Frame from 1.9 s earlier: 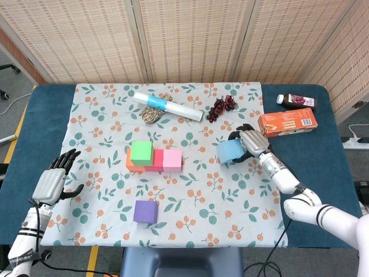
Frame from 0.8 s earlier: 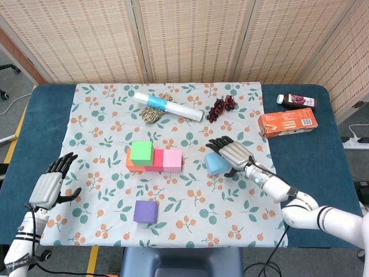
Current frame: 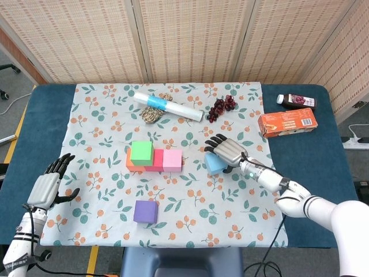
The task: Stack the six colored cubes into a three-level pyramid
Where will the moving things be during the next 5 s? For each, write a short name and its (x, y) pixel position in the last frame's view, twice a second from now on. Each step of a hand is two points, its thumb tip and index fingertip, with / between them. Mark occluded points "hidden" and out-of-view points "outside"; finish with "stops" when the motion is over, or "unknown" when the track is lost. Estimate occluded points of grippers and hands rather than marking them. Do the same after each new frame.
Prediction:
light blue cube: (216, 163) (216, 163) (207, 156) (193, 151) (175, 152) (171, 153) (165, 154) (164, 153) stops
left robot hand: (78, 189)/(74, 156) (79, 189)/(75, 156) (80, 190)/(77, 157) (82, 191)/(83, 159) (78, 192)/(80, 160) (62, 199)/(62, 166) (56, 204)/(55, 172) stops
right robot hand: (224, 171)/(205, 149) (224, 170)/(208, 151) (214, 165)/(201, 143) (199, 161)/(187, 137) (181, 163)/(170, 138) (176, 164)/(166, 139) (171, 164)/(160, 139) stops

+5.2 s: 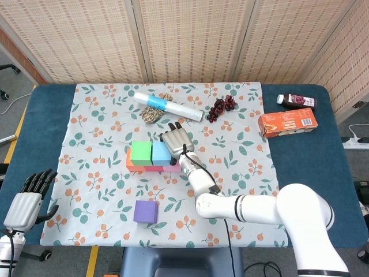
right robot hand: (172, 164)/(161, 139) (170, 164)/(160, 139) (170, 164)/(160, 139) (169, 165)/(159, 138) (169, 166)/(158, 136) (167, 166)/(154, 133) (162, 167)/(148, 131) (159, 165)/(145, 129) (157, 164)/(144, 127) (157, 164)/(143, 128) (164, 168)/(149, 131)

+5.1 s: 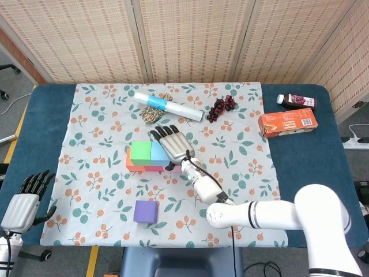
purple cube: (146, 212) (146, 212) (146, 212) (146, 212) (145, 211) (141, 200) (131, 160) (143, 147) (148, 144) stops
left robot hand: (55, 207)/(54, 174) (79, 210)/(86, 178) (114, 221)/(130, 193) (135, 226)/(153, 198) (142, 223)/(157, 199) (140, 212)/(151, 191) (130, 172)/(141, 149) (142, 158)/(154, 136) (147, 154)/(160, 134) stops
right robot hand: (166, 168)/(151, 132) (205, 166)/(192, 125) (239, 168)/(233, 125) (256, 170)/(254, 127) (263, 171)/(262, 128) (269, 172)/(271, 129) (277, 173)/(281, 128) (279, 170)/(286, 125) (281, 168)/(289, 123) stops

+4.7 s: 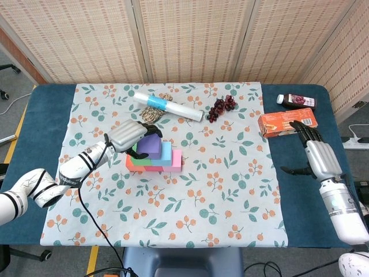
left robot hand: (148, 155)/(161, 137) (147, 154)/(161, 136) (146, 155)/(160, 137) (148, 155)/(161, 137) (148, 155)/(162, 137) (148, 155)/(163, 134) (146, 154)/(163, 132) (144, 157)/(162, 132) (140, 156)/(157, 127) (130, 153)/(143, 122) (96, 159)/(102, 134)
right robot hand: (281, 168)/(290, 123) (283, 167)/(291, 123) (281, 167)/(289, 123) (282, 167)/(291, 123) (282, 167)/(292, 123) (283, 167)/(293, 123) (283, 167)/(293, 122) (283, 167)/(292, 123) (282, 167)/(292, 122) (282, 163)/(292, 117) (265, 176)/(265, 136)

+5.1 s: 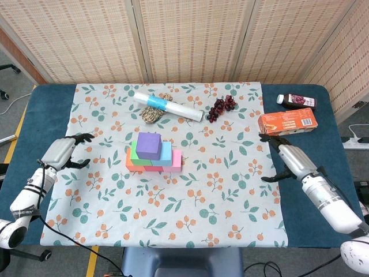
left robot hand: (89, 160)/(94, 137) (90, 181)/(98, 158) (103, 191)/(115, 163) (111, 190)/(123, 164) (112, 190)/(125, 164) (114, 190)/(125, 164) (115, 189)/(125, 164) (116, 189)/(126, 164) (109, 186)/(121, 160) (109, 180)/(121, 152) (115, 181)/(128, 155)
right robot hand: (262, 178)/(260, 140) (232, 180)/(223, 149) (206, 178)/(195, 150) (195, 180)/(184, 154) (198, 180)/(187, 154) (194, 181)/(183, 154) (191, 179)/(181, 154) (192, 179)/(182, 152) (197, 175)/(187, 149) (193, 173)/(182, 145) (187, 175)/(175, 148)

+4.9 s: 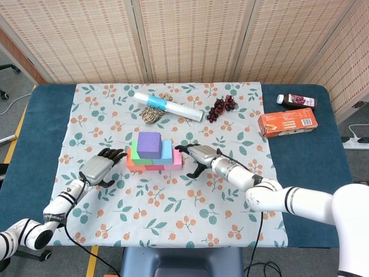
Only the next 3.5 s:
left robot hand: (114, 181)/(127, 154) (117, 182)/(130, 156) (120, 182)/(131, 156) (120, 183)/(131, 156) (115, 183)/(126, 155) (88, 177)/(94, 147) (59, 180)/(57, 149) (35, 196)/(25, 164)
right robot hand: (187, 175)/(175, 148) (185, 175)/(173, 148) (184, 175)/(172, 148) (185, 175)/(173, 147) (189, 173)/(177, 145) (214, 160)/(206, 128) (257, 161)/(256, 126) (310, 179)/(319, 143)

